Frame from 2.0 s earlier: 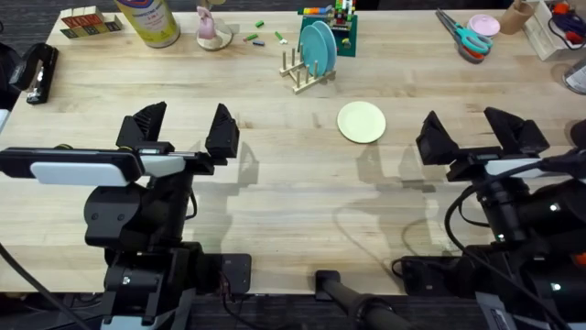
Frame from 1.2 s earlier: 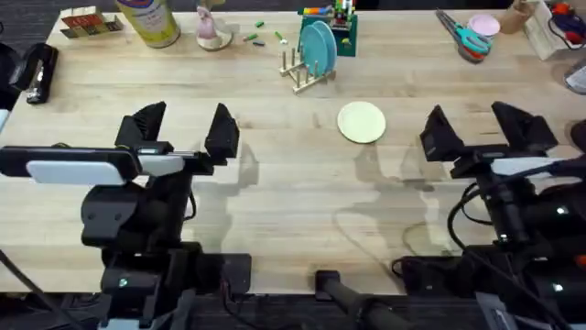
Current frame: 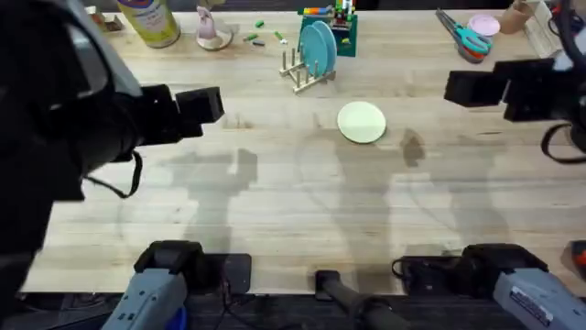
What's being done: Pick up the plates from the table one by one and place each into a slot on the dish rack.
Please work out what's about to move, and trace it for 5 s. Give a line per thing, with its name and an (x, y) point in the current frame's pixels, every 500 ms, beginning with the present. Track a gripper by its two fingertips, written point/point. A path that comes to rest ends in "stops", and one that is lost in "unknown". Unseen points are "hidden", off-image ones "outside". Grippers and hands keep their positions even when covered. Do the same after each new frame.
robot's left gripper: (147, 104)/(203, 98) (160, 110)/(212, 104) (221, 79)/(223, 79) (284, 69)/(284, 69) (341, 73)/(341, 73) (357, 94)/(357, 94) (352, 111)/(352, 111) (351, 117)/(351, 117) stops
robot's right gripper: (455, 82)/(514, 81) (444, 94)/(499, 92) (444, 93)/(498, 91) (444, 93)/(498, 91) (444, 93)/(498, 91) (444, 93)/(498, 91) (444, 93)/(498, 91) (444, 93)/(498, 91) (444, 93)/(498, 91) (444, 93)/(498, 91) (427, 86)/(474, 89)

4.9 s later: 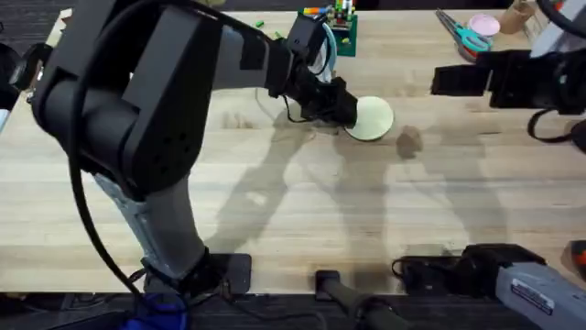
small cream plate: (369, 118) (369, 118) (369, 118) (369, 118) (368, 115) (368, 114) (392, 94) (421, 70) (405, 44) (376, 21) (342, 4)
robot's left gripper: (353, 119)/(353, 119) (353, 119)/(353, 119) (353, 119)/(353, 119) (353, 119)/(353, 119) (353, 119)/(353, 119) (353, 119)/(353, 119) (351, 98)/(351, 98) (308, 95)/(308, 95) (232, 100)/(285, 94) (228, 98)/(282, 97) (221, 91)/(277, 92)
robot's right gripper: (438, 84)/(489, 86) (387, 93)/(419, 99) (377, 108)/(398, 119) (371, 110)/(389, 121) (374, 117)/(375, 118) (375, 117)/(375, 117) (398, 111)/(398, 111) (433, 72)/(433, 72) (420, 47)/(420, 47) (389, 22)/(390, 22) outside

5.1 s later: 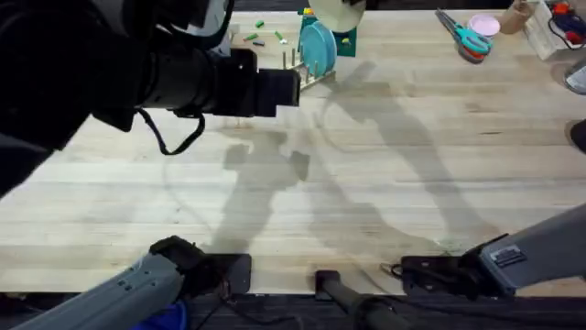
small cream plate: (336, 1) (327, 2) (327, 2) (322, 13) (318, 17) (315, 22) (311, 35) (310, 39) (309, 47) (309, 49) (308, 52)
robot's right gripper: outside outside outside (331, 13)/(331, 13) (325, 19)/(325, 19) (319, 24)/(319, 24) (318, 34)/(318, 34) (318, 38)/(318, 38) (316, 44)/(316, 44) (317, 47)/(317, 47) (314, 51)/(314, 51)

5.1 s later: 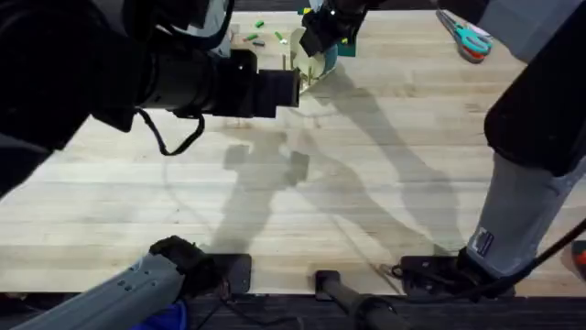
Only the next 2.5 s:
robot's right gripper: (314, 51)/(314, 51) (313, 51)/(314, 50) (311, 52)/(315, 49) (312, 45)/(324, 37) (315, 50)/(351, 26) (331, 48)/(370, 24)

